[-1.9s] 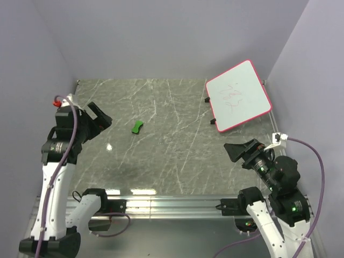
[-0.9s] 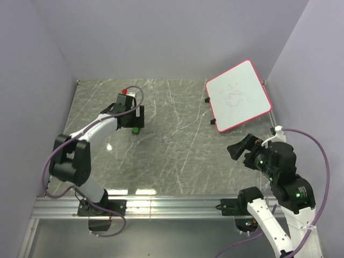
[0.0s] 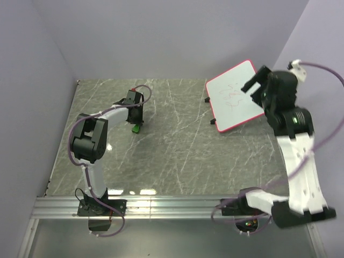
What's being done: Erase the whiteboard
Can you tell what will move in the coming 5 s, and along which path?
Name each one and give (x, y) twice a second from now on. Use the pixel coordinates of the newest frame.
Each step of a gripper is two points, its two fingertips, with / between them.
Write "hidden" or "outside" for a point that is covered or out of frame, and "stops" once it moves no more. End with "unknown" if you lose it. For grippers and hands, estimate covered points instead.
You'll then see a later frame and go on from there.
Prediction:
green eraser: (138, 126) (146, 123) (190, 99) (204, 102) (215, 104) (225, 107) (222, 111) (213, 112) (226, 129) (224, 125) (193, 122)
red-framed whiteboard: (238, 96) (238, 96) (238, 96) (238, 96) (235, 96) (231, 99) (229, 104) (221, 119) (221, 120) (220, 128) (209, 141)
robot's left gripper: (140, 124)/(140, 124) (148, 119)/(149, 119) (193, 93)/(194, 93) (207, 99)/(207, 98) (216, 99)/(216, 98) (231, 102)/(231, 102) (225, 107)/(225, 107) (217, 108)/(217, 108) (232, 124)/(232, 124) (230, 120)/(231, 120) (197, 114)/(197, 114)
robot's right gripper: (248, 83)/(266, 97) (255, 67)/(269, 81) (265, 86)/(275, 101) (264, 86)/(272, 99) (258, 94)/(260, 96) (250, 102)/(250, 103) (243, 110)/(244, 110) (237, 126)/(238, 126) (236, 127)/(237, 128) (237, 128)/(237, 128) (231, 140)/(231, 140)

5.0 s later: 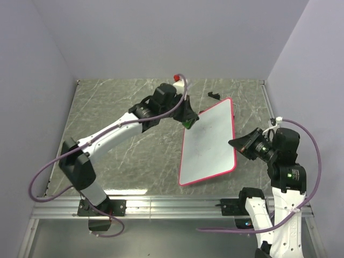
green eraser: (190, 122) (188, 141) (200, 144) (196, 131) (207, 134) (210, 148) (192, 136) (196, 154) (196, 159) (192, 137) (192, 155)
red-framed whiteboard: (208, 142) (205, 146) (204, 145) (205, 145) (205, 148) (204, 149) (204, 149) (204, 147) (204, 142) stops
robot's left gripper: (195, 116)/(196, 116) (192, 135)/(193, 135) (205, 143)/(206, 143) (201, 125)/(201, 125) (209, 128)/(209, 128) (216, 145)/(216, 145) (195, 131)/(195, 131) (200, 149)/(200, 149) (200, 156)/(200, 156) (196, 131)/(197, 131) (196, 152)/(196, 152)
robot's right gripper: (230, 141)/(230, 141) (227, 143)/(227, 144) (226, 152)/(227, 152) (225, 156)/(225, 156) (224, 159)/(224, 160) (223, 160)/(223, 161) (223, 160)/(223, 160) (223, 158)/(223, 159) (223, 151)/(223, 152) (223, 151)/(224, 151) (223, 148)/(223, 148)

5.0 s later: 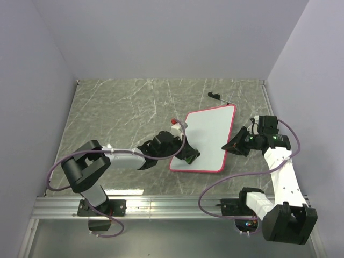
green eraser: (192, 157) (201, 145) (183, 130) (158, 124) (151, 124) (144, 126) (138, 127) (136, 126) (137, 128) (140, 126) (140, 126)
red-framed whiteboard: (204, 139) (205, 137) (210, 125) (220, 100) (230, 90) (226, 96) (228, 95) (231, 100) stops
robot's left gripper: (197, 153)/(197, 153) (211, 141)/(211, 141) (185, 120)/(185, 120) (161, 116)/(161, 116) (153, 116)/(153, 116) (146, 118)/(146, 118) (140, 119)/(140, 119) (137, 119)/(138, 119) (139, 121)/(139, 121) (134, 116)/(147, 113) (120, 101)/(134, 98)
robot's right gripper: (223, 148)/(223, 148) (224, 147)/(224, 147) (228, 124)/(228, 125) (237, 95)/(237, 96) (245, 84)/(245, 85) (240, 91)/(240, 92) (241, 92)/(241, 93) (239, 95)/(251, 105) (252, 89)/(267, 102) (246, 103)/(262, 115) (240, 100)/(256, 108)

